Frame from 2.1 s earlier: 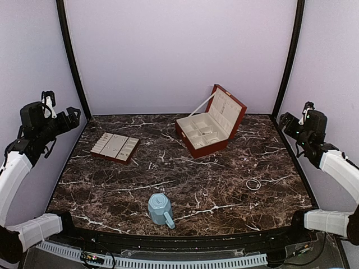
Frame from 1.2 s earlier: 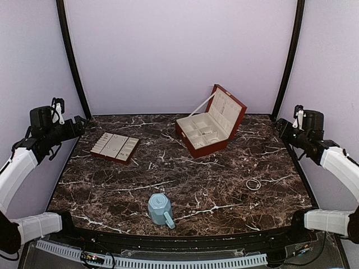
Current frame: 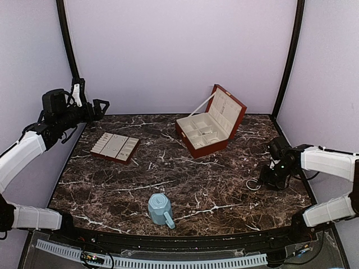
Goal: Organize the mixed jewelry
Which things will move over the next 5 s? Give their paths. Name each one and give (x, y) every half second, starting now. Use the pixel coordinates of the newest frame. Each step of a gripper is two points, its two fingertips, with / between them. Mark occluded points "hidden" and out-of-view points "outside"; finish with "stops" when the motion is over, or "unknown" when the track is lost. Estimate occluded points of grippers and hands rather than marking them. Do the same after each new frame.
silver bangle bracelet: (254, 184) (254, 184) (254, 184) (253, 184) (253, 183) (250, 174) (240, 173) (224, 191) stops
robot's left gripper: (92, 105)/(109, 104) (91, 106)/(108, 104) (89, 105)/(107, 103) (88, 104)/(106, 102) (86, 102)/(104, 100) (87, 102)/(104, 101) (86, 102)/(104, 100) (112, 114)/(127, 114) (163, 131)/(178, 125) (178, 143)/(192, 134) (180, 145)/(193, 139)
robot's right gripper: (258, 183)/(267, 187) (260, 183)/(267, 185) (259, 182)/(263, 183) (258, 184)/(261, 184) (259, 184)/(259, 185) (257, 179)/(257, 179) (240, 159)/(241, 159) (235, 166)/(236, 166) (236, 155)/(246, 156) (243, 151)/(253, 153) (243, 152)/(253, 153)

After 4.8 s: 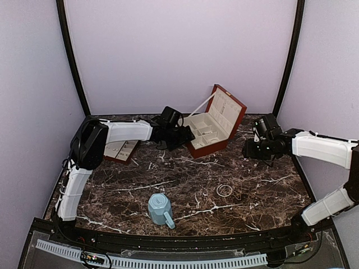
red jewelry box with lid: (210, 123) (210, 123) (205, 129) (198, 135) stops
robot's left gripper: (180, 145)/(194, 138) (181, 143)/(189, 140) (173, 149)/(180, 147) (176, 167)/(183, 165) (172, 169)/(188, 164) (126, 132)/(144, 125) (102, 120)/(119, 117) (100, 122)/(117, 121) (100, 121)/(117, 119) stops
robot's right gripper: (243, 151)/(253, 153) (243, 151)/(253, 152) (240, 151)/(251, 152) (237, 154)/(247, 156) (233, 162)/(243, 163) (222, 172)/(233, 175) (214, 176)/(225, 180) (217, 182)/(227, 186) (215, 183)/(223, 185) (214, 183)/(220, 185) (207, 180)/(216, 181)

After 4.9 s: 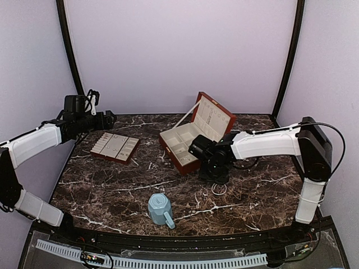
silver bangle bracelet: (219, 189) (219, 189) (219, 189) (218, 187) (216, 184) (213, 175) (208, 157) (206, 150) (201, 143) (194, 136) (190, 134)
robot's right gripper: (206, 179)/(214, 181) (213, 185)/(221, 186) (212, 185)/(219, 187) (211, 184)/(216, 185) (211, 183)/(213, 183) (211, 175)/(212, 175) (204, 151)/(204, 151) (204, 146)/(205, 146) (198, 142)/(199, 142) (191, 133)/(191, 134) (186, 130)/(187, 130)

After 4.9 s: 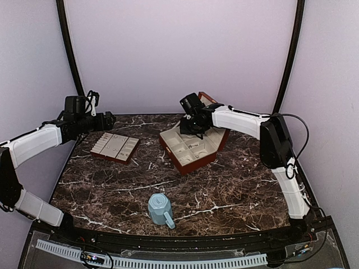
silver bangle bracelet: (191, 133) (187, 135) (188, 136) (188, 136) (188, 136) (188, 136) (188, 136) (188, 136) (187, 135) (182, 128) (179, 124)
red jewelry box with lid: (197, 135) (197, 135) (197, 135) (197, 135) (197, 135) (197, 135) (197, 135) (197, 135) (197, 134) (193, 125) (190, 121)
robot's left gripper: (98, 120)/(116, 119) (98, 120)/(116, 119) (98, 120)/(116, 118) (98, 120)/(116, 118) (99, 120)/(116, 118) (98, 119)/(115, 117) (98, 119)/(116, 116) (96, 115)/(114, 113) stops
robot's right gripper: (187, 130)/(188, 130) (183, 132)/(184, 132) (182, 132)/(187, 133) (181, 132)/(187, 132) (174, 113)/(181, 114) (186, 100)/(198, 101) (214, 138)/(228, 143) (204, 151)/(216, 157) (200, 153)/(211, 158) (200, 142)/(209, 147) (197, 133)/(209, 137)

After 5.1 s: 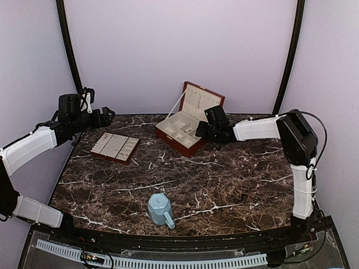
flat beige jewelry tray: (115, 148) (115, 148) (115, 148) (115, 148) (115, 148) (115, 148) (118, 150) (128, 155) (147, 166) (159, 174) (159, 174)
robot's left gripper: (98, 117)/(114, 114) (110, 143)/(125, 139) (121, 153)/(137, 150) (125, 156)/(141, 154) (125, 157)/(141, 155) (127, 158)/(143, 158) (130, 160)/(146, 159) (147, 168)/(162, 169) (169, 181)/(186, 184) (183, 186)/(198, 190) (178, 181)/(194, 186)
robot's right gripper: (197, 129)/(210, 134) (205, 117)/(219, 122) (210, 116)/(224, 122) (211, 118)/(226, 125) (211, 119)/(226, 125) (213, 123)/(228, 129) (214, 124)/(228, 130) (215, 123)/(230, 129) (219, 127)/(234, 133) (222, 127)/(237, 133) (227, 126)/(242, 132)

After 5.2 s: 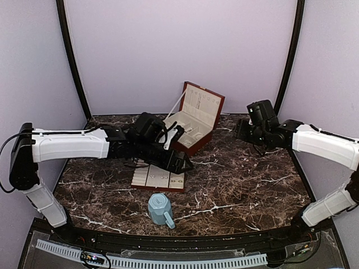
tiny stud earring: (255, 165) (255, 165) (255, 165) hidden hidden hidden hidden hidden hidden (214, 159) (202, 155)
robot's left gripper: (174, 161)/(191, 166) (125, 124)/(141, 121) (88, 118)/(104, 114) (81, 116)/(99, 114) (82, 116)/(99, 114) (82, 117)/(99, 115) (81, 115)/(99, 113) (81, 116)/(99, 114) (91, 117)/(107, 117) (130, 130)/(142, 141) (162, 148)/(170, 164)
robot's right gripper: (234, 129)/(248, 134) (247, 152)/(259, 156) (253, 160)/(264, 163) (251, 161)/(261, 163) (252, 162)/(258, 164) (253, 162)/(258, 164) (253, 163)/(257, 164) (254, 164)/(257, 165) (245, 159)/(248, 160) (215, 157)/(217, 157) (200, 153)/(202, 153)

